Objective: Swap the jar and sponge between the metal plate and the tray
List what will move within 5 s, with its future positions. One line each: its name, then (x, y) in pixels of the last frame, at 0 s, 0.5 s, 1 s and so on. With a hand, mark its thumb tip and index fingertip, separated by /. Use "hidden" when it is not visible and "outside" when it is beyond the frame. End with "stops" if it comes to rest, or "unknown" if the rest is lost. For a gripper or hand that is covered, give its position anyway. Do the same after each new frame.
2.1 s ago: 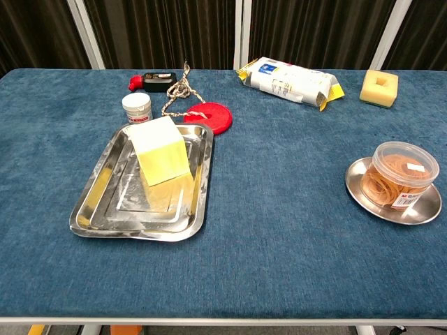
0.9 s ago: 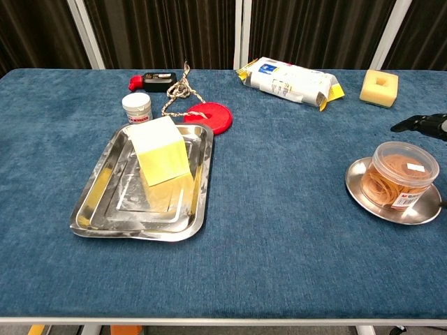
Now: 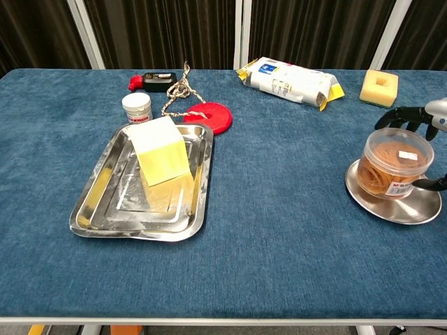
clear jar of orange rubber bands: (395, 163) (322, 159) (270, 183) (265, 186) stops
yellow sponge cube: (159, 150) (159, 150) (159, 150) (159, 150) (159, 150) (159, 150) (159, 150) (163, 147) (184, 138) (243, 130) (263, 131)
left robot hand: outside outside outside outside (54, 166)/(89, 87) (129, 169)/(162, 95) (153, 170)/(185, 99) (154, 167)/(184, 99) (173, 156)/(202, 87) (231, 147)/(261, 79) (252, 145)/(281, 83)
right robot hand: (412, 184)/(375, 128) (342, 179)/(302, 123) (297, 203)/(251, 140) (304, 208)/(249, 128) outside outside outside outside outside outside outside

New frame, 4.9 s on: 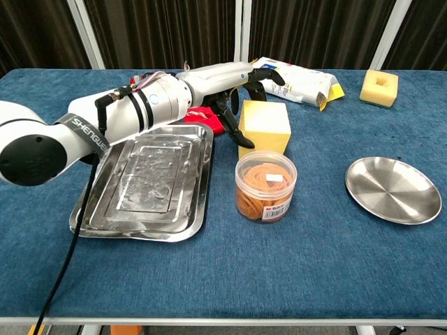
clear jar of orange rubber bands: (265, 186) (265, 186) (265, 186) (265, 186) (265, 186) (265, 186) (265, 186) (265, 186) (263, 188) (251, 171) (192, 149)
yellow sponge cube: (264, 131) (257, 131) (252, 131) stops
left robot hand: (254, 147)/(284, 84) (246, 140)/(273, 80) (181, 105)/(205, 38) (98, 191)/(147, 123) (174, 209)/(233, 140) (224, 220)/(299, 162) (246, 216)/(320, 169) (251, 211)/(323, 170) (247, 214)/(305, 181) (236, 199)/(288, 165) (181, 176)/(227, 141)

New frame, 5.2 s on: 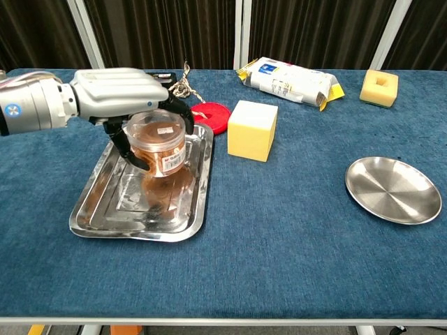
clear jar of orange rubber bands: (157, 142) (152, 151) stops
yellow sponge cube: (252, 131) (252, 131) (252, 131) (252, 131) (252, 131) (252, 130) (258, 118) (341, 128) (412, 155) (412, 175) (410, 179)
left robot hand: (149, 168)/(190, 133) (133, 173)/(188, 124) (40, 142)/(84, 76) outside outside outside outside outside outside outside outside
right robot hand: outside outside outside (344, 143)/(303, 66) (292, 155)/(261, 88) (259, 151)/(234, 85) (257, 135)/(237, 64) (342, 148)/(313, 66) (417, 176)/(383, 92) (417, 197)/(378, 114) outside

